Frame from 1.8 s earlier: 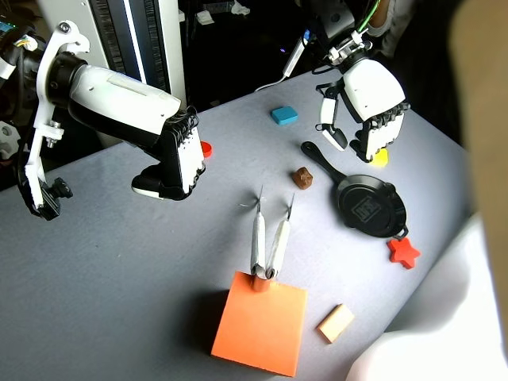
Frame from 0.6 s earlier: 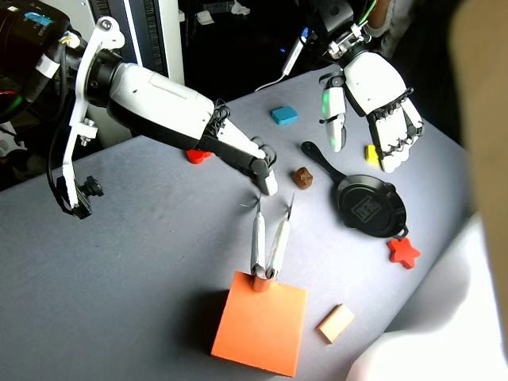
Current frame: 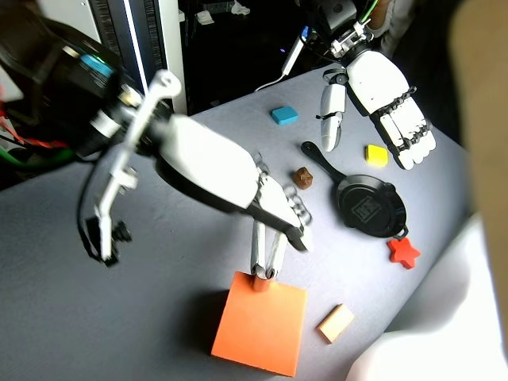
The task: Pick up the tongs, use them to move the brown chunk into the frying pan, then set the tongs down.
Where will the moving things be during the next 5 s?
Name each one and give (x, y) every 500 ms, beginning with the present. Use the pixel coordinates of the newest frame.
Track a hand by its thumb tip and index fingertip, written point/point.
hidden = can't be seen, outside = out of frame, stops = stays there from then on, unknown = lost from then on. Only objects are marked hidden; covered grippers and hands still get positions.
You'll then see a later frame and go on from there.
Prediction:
white and metal tongs: (268, 241) (268, 241) (268, 241) (268, 241) (268, 241) (268, 241) (267, 240) (265, 230) (271, 207) (276, 184) (280, 167)
left robot hand: (226, 198)/(307, 235) (222, 221)/(327, 252) (227, 231)/(330, 259) (232, 240)/(333, 265) (237, 248)/(335, 270) (240, 252)/(334, 272) (246, 256)/(320, 274) (249, 248)/(293, 268) (255, 226)/(295, 252) (262, 204)/(298, 237) (266, 189)/(299, 224)
right robot hand: (329, 149)/(406, 167) (334, 152)/(402, 168) (330, 150)/(397, 167) (325, 148)/(393, 165) (323, 146)/(390, 164) (328, 145)/(397, 162) (329, 144)/(400, 161) (333, 144)/(404, 158) (343, 144)/(414, 156) (353, 144)/(423, 154) (369, 145)/(437, 152)

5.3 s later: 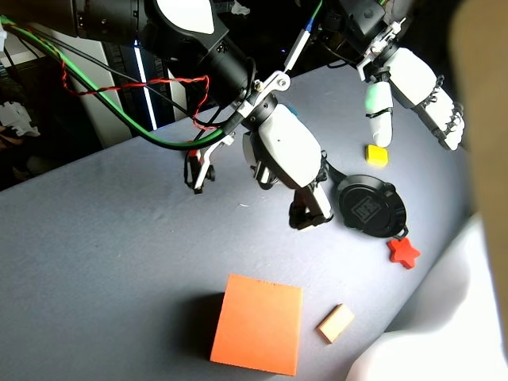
white and metal tongs: (280, 162) (279, 159) (277, 159) (282, 163) (285, 164) (288, 163) (286, 167) (281, 170) stops
left robot hand: (266, 185)/(298, 217) (265, 180)/(296, 213) (263, 180)/(294, 212) (267, 184)/(298, 215) (270, 185)/(301, 215) (273, 184)/(304, 213) (270, 187)/(301, 216) (265, 190)/(296, 219) (266, 191)/(294, 220) (267, 193)/(277, 210) (265, 181)/(261, 197)

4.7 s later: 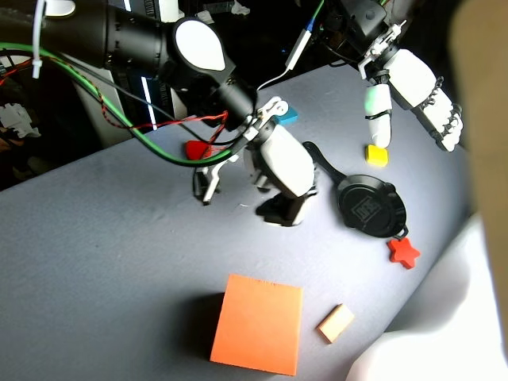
white and metal tongs: (279, 172) (277, 171) (308, 164) (319, 183) (331, 202) (314, 199) (290, 190) (265, 181) (253, 185) (244, 193) (237, 199)
brown chunk: hidden (306, 171) (343, 163) hidden hidden hidden hidden (352, 198) stops
left robot hand: (264, 188)/(267, 208) (266, 176)/(258, 190) (294, 171)/(287, 187) (306, 188)/(303, 204) (319, 205)/(320, 221) (300, 199)/(305, 219) (274, 188)/(284, 212) (247, 177)/(262, 205) (230, 187)/(257, 212) (216, 202)/(257, 222) (204, 214)/(259, 232)
right robot hand: (381, 147)/(447, 151) (380, 148)/(447, 151) (381, 147)/(447, 151) (381, 148)/(445, 152) (380, 148)/(444, 153) (379, 148)/(443, 153) (377, 147)/(441, 153) (375, 147)/(440, 153) (355, 148)/(421, 159) (330, 150)/(398, 165) (310, 151)/(379, 171)

